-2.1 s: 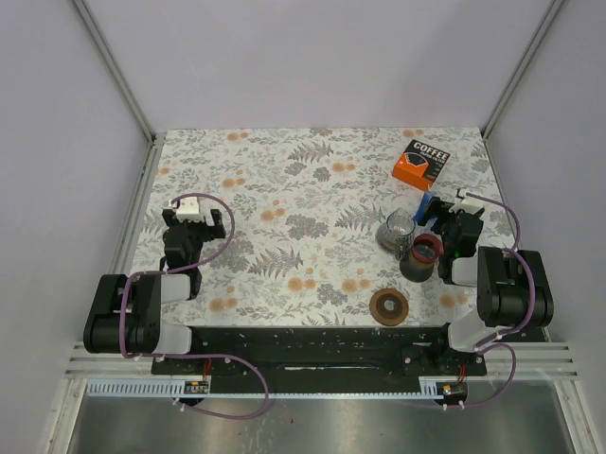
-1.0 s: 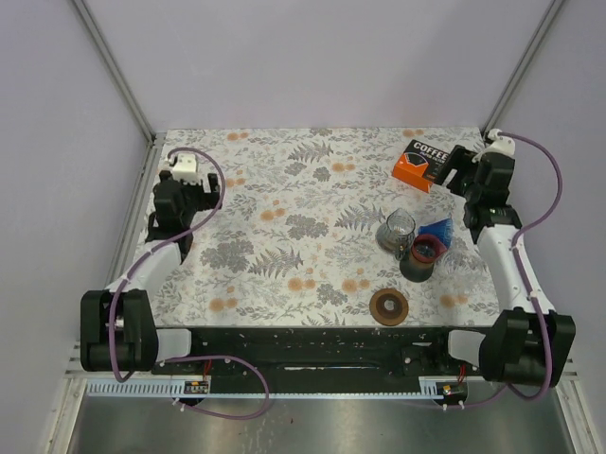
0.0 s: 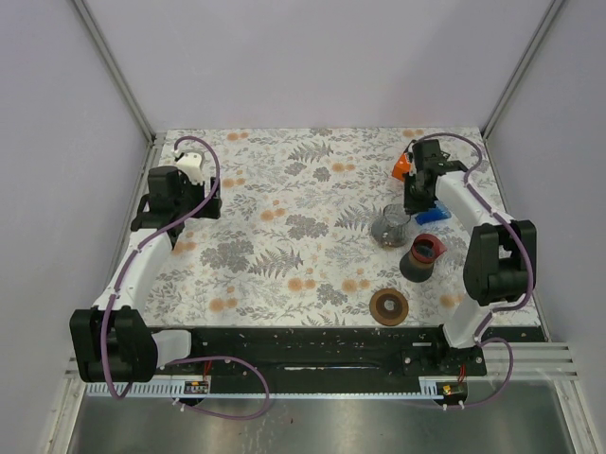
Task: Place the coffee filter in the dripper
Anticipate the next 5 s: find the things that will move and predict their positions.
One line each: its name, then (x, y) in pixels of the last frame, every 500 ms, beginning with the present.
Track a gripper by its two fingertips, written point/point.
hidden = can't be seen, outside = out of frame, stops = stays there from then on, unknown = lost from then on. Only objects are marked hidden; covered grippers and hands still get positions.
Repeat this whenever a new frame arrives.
glass carafe: (391, 226) (364, 228) (314, 232) (297, 249) (285, 259) stops
wooden ring holder: (389, 306) (389, 306) (389, 306) (389, 306) (389, 306) (389, 306) (389, 306) (384, 306) (373, 304) (361, 303) (316, 253)
blue cone dripper: (433, 212) (426, 207) (431, 205) (437, 216) (437, 227) (437, 227) (436, 217) (432, 212) (434, 214) stops
robot's left gripper: (191, 198)/(220, 202) (189, 199)/(218, 203) (187, 197)/(217, 202) (176, 199)/(207, 204) (175, 199)/(206, 204) (176, 204)/(207, 209) (178, 208)/(209, 213) (179, 208)/(210, 214) (179, 209)/(210, 214) (181, 208)/(211, 215) (230, 198)/(247, 216)
robot's right gripper: (407, 213)/(409, 213) (391, 218)/(393, 218) (325, 215)/(325, 215) (293, 234)/(293, 234) (272, 252)/(268, 246) (274, 254)/(265, 224) (314, 258)/(331, 243) (366, 298)/(387, 298) (367, 304)/(385, 305) (352, 302)/(352, 302) (308, 255)/(308, 255)

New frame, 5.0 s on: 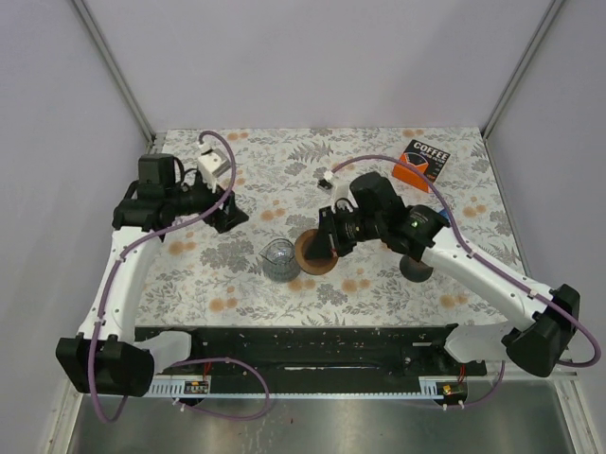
wooden ring holder: (315, 252) (302, 233) (300, 228) (295, 219) (287, 209) (255, 194) (231, 205) (249, 210) (249, 209) (249, 208) (274, 211)
robot's left gripper: (231, 197)/(248, 216) (257, 179)/(269, 206) (271, 206)/(283, 220) (286, 224)/(287, 224) (278, 216)/(279, 217) (235, 191)/(237, 194) (228, 210)/(227, 212) (239, 212)/(238, 213) (238, 212)/(238, 214) (238, 210)/(238, 212) (201, 157)/(217, 192)
robot's right gripper: (307, 255)/(307, 255) (295, 238)/(295, 238) (291, 233)/(291, 233) (288, 225)/(288, 225) (295, 226)/(307, 213) (310, 189)/(332, 182) (279, 186)/(299, 183) (253, 201)/(276, 192) (252, 203)/(262, 197) (254, 206)/(263, 201) (287, 208)/(296, 203)

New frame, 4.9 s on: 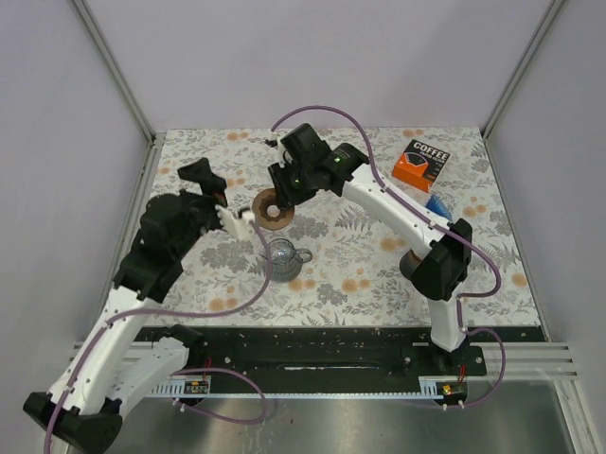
wooden ring holder: (273, 208) (283, 237) (277, 248) stops
blue cone dripper: (437, 209) (436, 212) (437, 217) (438, 221) (438, 219) (437, 221) (436, 221) (432, 221) (420, 215) (330, 208) hidden
robot's left gripper: (207, 161)/(217, 193) (191, 219)/(221, 233) (200, 229)/(230, 234) (202, 228)/(231, 233) (201, 225)/(230, 231) (204, 214)/(233, 219) (211, 214)/(237, 219) (213, 216)/(240, 221) (214, 216)/(240, 221) (213, 217)/(238, 222) (208, 217)/(233, 220)
robot's right gripper: (280, 206)/(289, 201) (291, 232)/(299, 227) (281, 243)/(288, 237) (281, 246)/(290, 238) (273, 233)/(295, 215) (368, 148)/(402, 147) (436, 179)/(459, 195) (432, 209)/(440, 214) (425, 210)/(425, 210) (321, 183)/(321, 183) (269, 237)/(269, 237)

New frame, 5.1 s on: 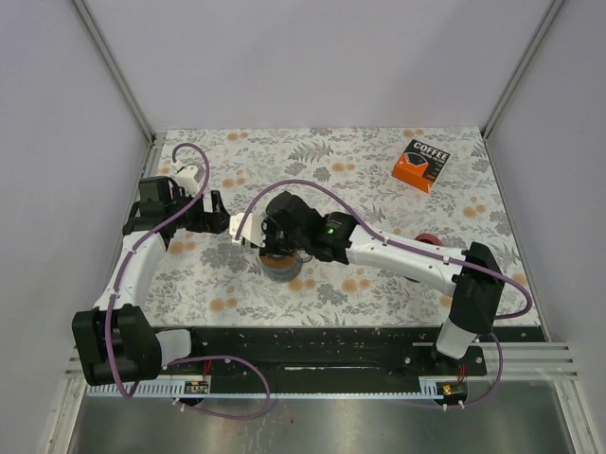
robot's left gripper: (208, 217)/(233, 220) (208, 217)/(233, 220) (208, 217)/(233, 220) (208, 217)/(233, 220) (208, 218)/(233, 221) (215, 213)/(230, 214) (239, 231)/(252, 232) (249, 237)/(256, 238) (254, 242)/(256, 242) (257, 241)/(258, 241) (261, 237)/(262, 237)
robot's right gripper: (266, 241)/(266, 241) (266, 249)/(266, 249) (263, 256)/(264, 253) (265, 274)/(268, 245) (245, 255)/(257, 219) (279, 204)/(294, 198) (284, 231)/(300, 227) (286, 239)/(293, 237) (285, 237)/(286, 237) stops

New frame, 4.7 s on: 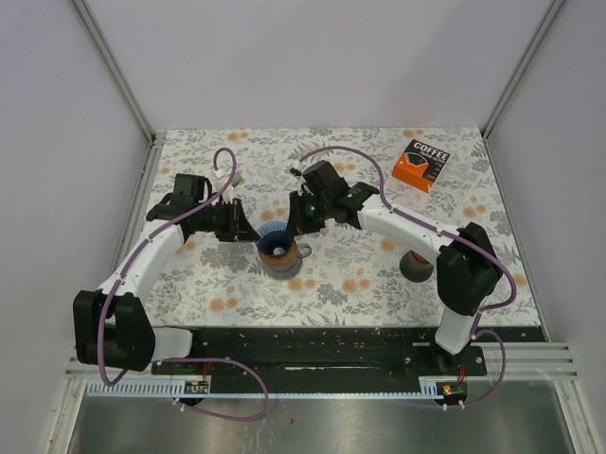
orange and black coffee filter box: (420, 165) (420, 165) (420, 165) (420, 165) (420, 165) (420, 163) (419, 162) (403, 147) (358, 135) (313, 151) (284, 179)
robot's left gripper: (259, 239)/(260, 239) (261, 236)/(262, 236) (252, 226)/(263, 227) (239, 209)/(258, 214) (225, 214)/(244, 216) (216, 214)/(235, 213) (212, 211)/(231, 208) (211, 209)/(230, 207) (209, 196)/(228, 194) (210, 160)/(231, 165) (229, 147)/(251, 174)
robot's right gripper: (287, 235)/(289, 235) (288, 234)/(289, 234) (279, 233)/(294, 231) (310, 186)/(338, 183) (424, 147)/(440, 164) (432, 167)/(441, 185) (428, 167)/(428, 167) (422, 153)/(422, 153) (370, 144)/(370, 144) (321, 170)/(321, 170) (283, 199)/(283, 199)

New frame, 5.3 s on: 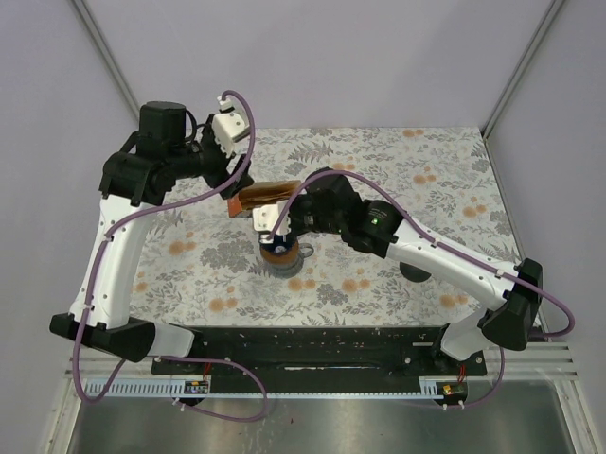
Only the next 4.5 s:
orange and black coffee filter box: (264, 199) (267, 199) (266, 194) (260, 197) (251, 200) stops
robot's left gripper: (236, 155)/(254, 180) (242, 164)/(256, 189) (251, 182)/(252, 183) (249, 182)/(249, 182) (238, 190)/(238, 190) (240, 194)/(240, 194) (241, 195)/(241, 195) stops
robot's right gripper: (277, 208)/(277, 208) (280, 210)/(280, 210) (277, 206)/(277, 206) (275, 208)/(279, 185) (283, 188)/(286, 177) (274, 201)/(276, 194) (275, 204)/(277, 198) (271, 206)/(275, 197) (269, 200)/(273, 192) (270, 194)/(271, 192)

